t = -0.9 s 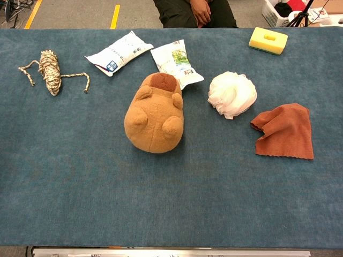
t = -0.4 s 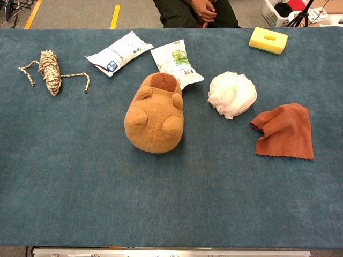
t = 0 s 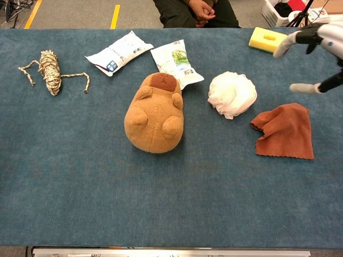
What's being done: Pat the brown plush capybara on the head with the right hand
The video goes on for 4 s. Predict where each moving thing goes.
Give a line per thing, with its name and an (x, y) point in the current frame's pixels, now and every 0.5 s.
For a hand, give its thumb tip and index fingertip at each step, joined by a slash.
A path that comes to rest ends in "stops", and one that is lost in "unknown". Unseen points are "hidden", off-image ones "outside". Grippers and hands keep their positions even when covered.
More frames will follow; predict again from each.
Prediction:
right robot hand: (291, 87)/(275, 56) (219, 97)/(203, 77) (186, 109)/(173, 92) (181, 106)/(175, 97) (178, 104)/(166, 90) (178, 106)/(166, 94) (181, 105)/(176, 99) (208, 91)/(186, 57) (308, 74)/(293, 36)

